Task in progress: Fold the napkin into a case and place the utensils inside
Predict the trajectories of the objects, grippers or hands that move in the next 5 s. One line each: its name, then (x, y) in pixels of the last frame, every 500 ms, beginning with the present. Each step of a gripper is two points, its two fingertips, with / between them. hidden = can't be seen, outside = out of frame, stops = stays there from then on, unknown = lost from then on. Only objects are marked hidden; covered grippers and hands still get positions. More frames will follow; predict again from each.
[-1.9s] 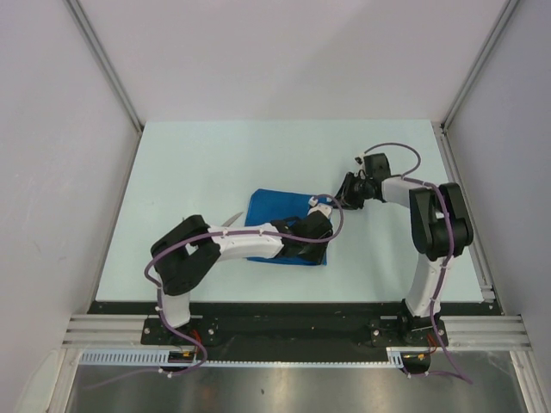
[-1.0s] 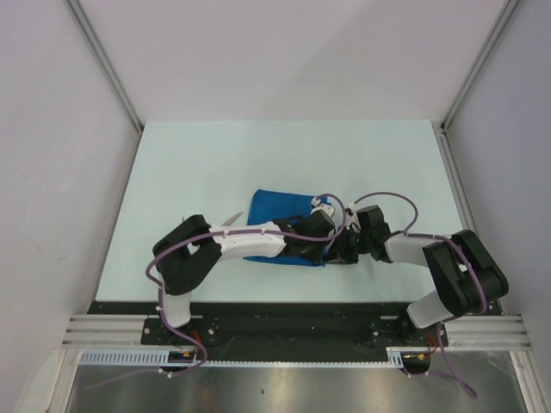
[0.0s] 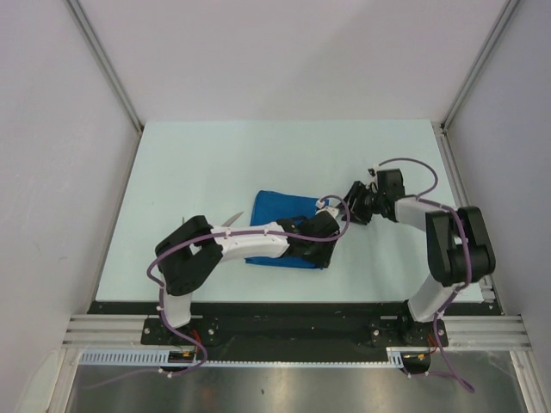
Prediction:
blue napkin: (289, 230) (289, 230) (295, 233) (302, 226) stops
robot's left gripper: (316, 258)/(328, 263) (315, 260)/(322, 262) (325, 259)/(328, 260) (328, 252)/(345, 257) (278, 198)/(282, 197) (273, 200)/(276, 199) (270, 196)/(274, 195) (263, 193)/(267, 192) (261, 195)/(265, 193) (232, 183)/(247, 176) (220, 220)/(237, 212)
robot's right gripper: (333, 212)/(342, 218) (325, 204)/(331, 208) (327, 202)/(327, 202) (329, 186)/(334, 188) (339, 191)/(351, 194) (336, 242)/(338, 242) (340, 243)/(342, 244) (342, 241)/(344, 242) (342, 243)/(344, 244) (307, 219)/(329, 217) (260, 237)/(278, 232)

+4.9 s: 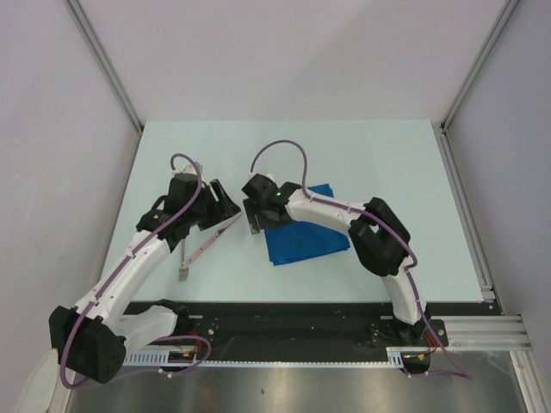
blue napkin: (302, 224) (302, 224) (304, 223) (310, 222) (314, 221) (318, 219) stops
robot's left gripper: (221, 217)/(238, 208) (219, 223)/(235, 214) (225, 224)/(244, 213) (243, 218)/(260, 205) (253, 208)/(269, 198) (262, 196)/(266, 194) (285, 202)/(287, 200) (293, 196)/(295, 194) (295, 199)/(301, 196) (291, 184)/(297, 182) (293, 192)/(295, 191)
robot's right gripper: (258, 230)/(278, 224) (265, 238)/(277, 234) (271, 235)/(271, 235) (282, 229)/(282, 229) (300, 224)/(300, 224) (316, 220)/(316, 220) (319, 217)/(319, 217) (319, 224)/(319, 224) (322, 222)/(322, 222) (323, 221)/(323, 221) (319, 217)/(321, 218)

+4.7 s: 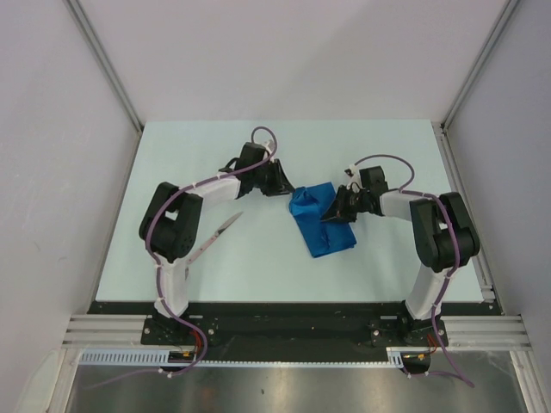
robot's left gripper: (290, 191)/(294, 190) (293, 192)/(295, 191) (293, 193)/(295, 192) (287, 200)/(293, 197) (274, 204)/(286, 200) (290, 209)/(298, 205) (286, 198)/(292, 196) (272, 194)/(278, 193) (267, 199)/(277, 196) (273, 199)/(284, 196) (274, 194)/(284, 192)
robot's right gripper: (322, 219)/(323, 219) (315, 211)/(320, 214) (312, 192)/(317, 195) (313, 212)/(319, 216) (316, 215)/(333, 217) (325, 241)/(340, 244) (323, 239)/(337, 242) (316, 240)/(330, 243) (315, 244)/(326, 247) (314, 246)/(323, 250) (313, 244)/(319, 249)

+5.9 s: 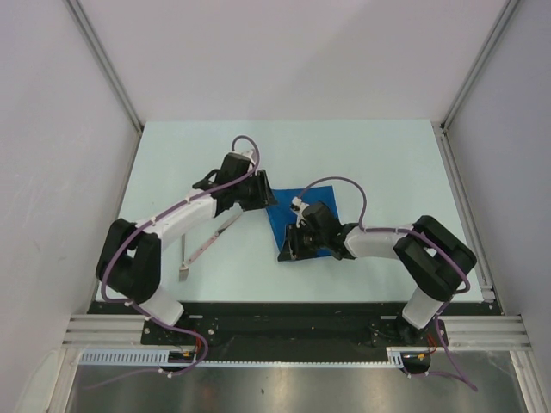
robot's left gripper: (266, 206)/(277, 203) (262, 227)/(271, 226) (265, 247)/(269, 247) (263, 251)/(267, 250) (258, 253)/(262, 252) (263, 241)/(267, 240) (256, 240)/(265, 238) (253, 243)/(271, 239) (267, 246)/(269, 246) (283, 237)/(283, 237) (271, 245)/(275, 244)
robot's right gripper: (279, 258)/(287, 257) (286, 253)/(299, 252) (294, 264)/(294, 264) (296, 260)/(296, 260) (291, 255)/(291, 255) (285, 255)/(285, 255) (267, 255)/(272, 254) (282, 259)/(290, 258) (298, 249)/(307, 249) (301, 248)/(311, 248) (314, 244)/(323, 245)

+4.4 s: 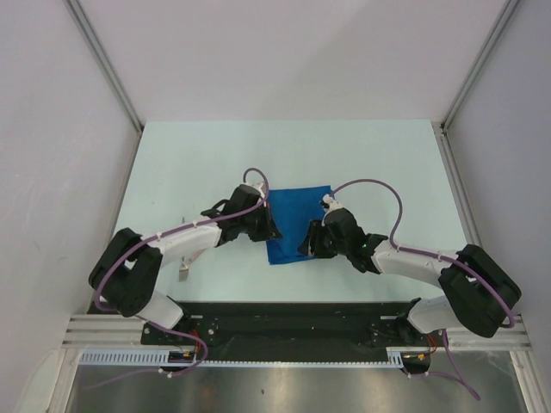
blue napkin: (300, 225) (300, 225) (300, 225) (301, 225) (302, 225) (302, 225) (302, 225) (303, 225) (307, 224) (316, 224) (319, 222)
robot's left gripper: (281, 237)/(281, 237) (274, 242)/(276, 242) (263, 243)/(274, 242) (257, 240)/(270, 238) (242, 210)/(254, 204) (225, 207)/(238, 197) (229, 216)/(241, 207) (226, 218)/(239, 209) (233, 221)/(247, 210) (249, 214)/(262, 205) (269, 200)/(273, 198)
robot's right gripper: (299, 249)/(309, 249) (311, 245)/(321, 246) (330, 246)/(338, 248) (340, 248)/(349, 250) (306, 224)/(331, 223) (264, 223)/(281, 219) (264, 234)/(275, 231) (269, 230)/(270, 229) (275, 230)/(275, 230) (290, 226)/(290, 226) (307, 221)/(307, 221)

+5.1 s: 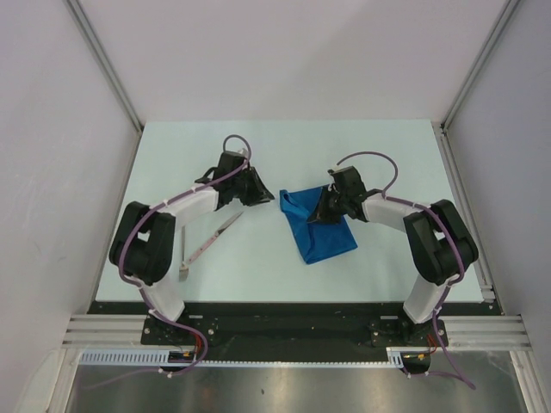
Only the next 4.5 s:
robot's left gripper: (270, 199)/(273, 198) (281, 200)/(281, 200) (288, 196)/(288, 196) (294, 197)/(294, 197) (297, 200)/(299, 199) (317, 199)/(318, 199) (316, 197)/(316, 197) (310, 194)/(310, 194) (308, 186)/(309, 185) (304, 183)/(305, 183)
robot's right gripper: (309, 221)/(309, 221) (312, 219)/(312, 219) (313, 221)/(313, 221) (315, 222)/(317, 223) (323, 221)/(333, 222) (332, 227)/(332, 227) (332, 226)/(332, 226) (332, 225)/(332, 225) (330, 225)/(330, 225) (330, 225)/(335, 227)

